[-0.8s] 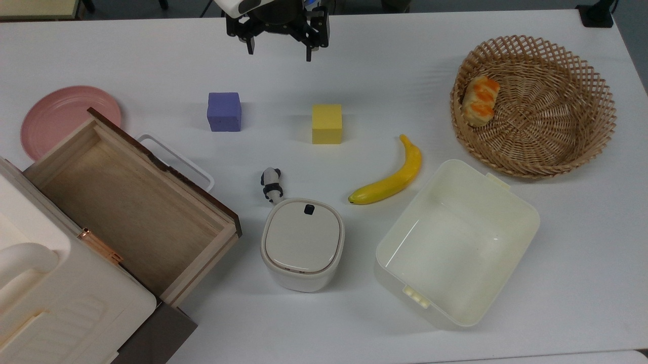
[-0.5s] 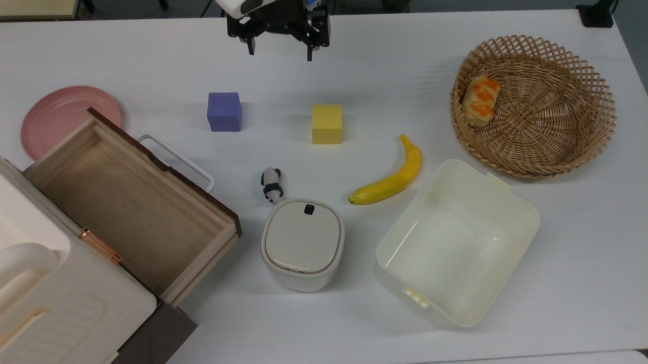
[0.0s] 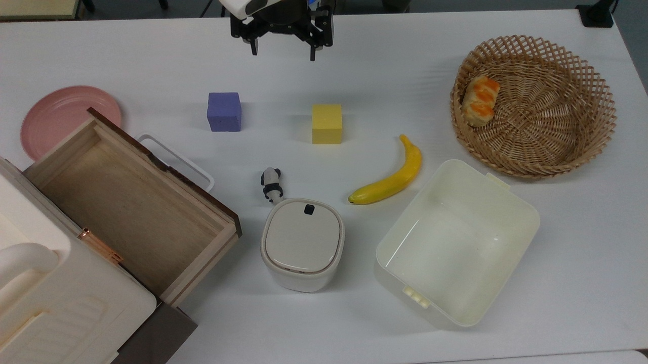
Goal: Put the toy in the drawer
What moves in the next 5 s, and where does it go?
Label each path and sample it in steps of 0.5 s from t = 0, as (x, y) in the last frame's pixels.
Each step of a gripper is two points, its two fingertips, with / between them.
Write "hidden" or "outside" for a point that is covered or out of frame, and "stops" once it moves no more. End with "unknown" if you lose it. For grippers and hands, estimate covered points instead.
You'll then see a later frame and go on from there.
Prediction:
panda toy: (272, 185) (272, 185) (272, 185) (272, 185) (272, 185) (273, 163) (248, 134) (195, 152) (146, 208) (138, 211) (141, 217)
gripper: (257, 49)/(310, 54) (259, 68)/(311, 70) (256, 114)/(305, 110) (244, 159)/(288, 156) (250, 184)/(287, 181) (258, 182)/(278, 180) (250, 120)/(277, 120) (165, 157)/(194, 160) (134, 212)/(158, 216) (126, 212)/(149, 216) (125, 212)/(152, 217)

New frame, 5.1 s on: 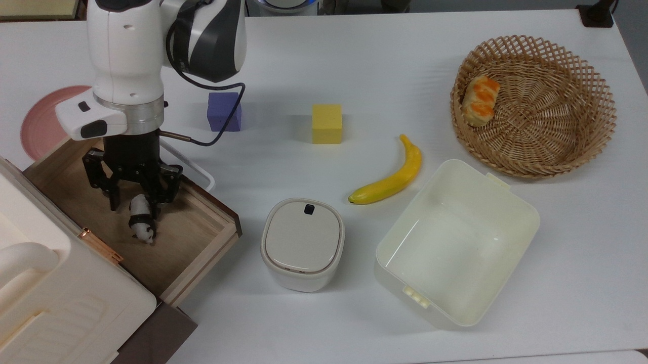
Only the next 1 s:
gripper: (119, 209)/(155, 216) (120, 195)/(175, 209) (192, 76)/(256, 87)

